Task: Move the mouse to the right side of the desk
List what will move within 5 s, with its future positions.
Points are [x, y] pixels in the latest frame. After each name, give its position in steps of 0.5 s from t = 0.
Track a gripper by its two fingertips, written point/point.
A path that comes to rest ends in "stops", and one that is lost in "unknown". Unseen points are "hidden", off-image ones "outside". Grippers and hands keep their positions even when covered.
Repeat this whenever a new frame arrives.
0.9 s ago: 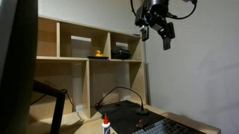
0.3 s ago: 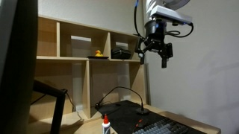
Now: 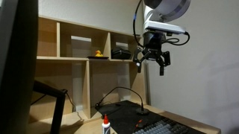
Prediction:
gripper: [160, 75]/[140, 73] [157, 74]/[136, 71] [151, 73]/[131, 71] [154, 81]/[137, 78] [148, 88]/[134, 84] [154, 88]/[140, 85] [152, 89]/[141, 85] [157, 107]/[148, 103] [154, 107]/[147, 102] [146, 113]/[138, 106] [144, 112]/[137, 105]

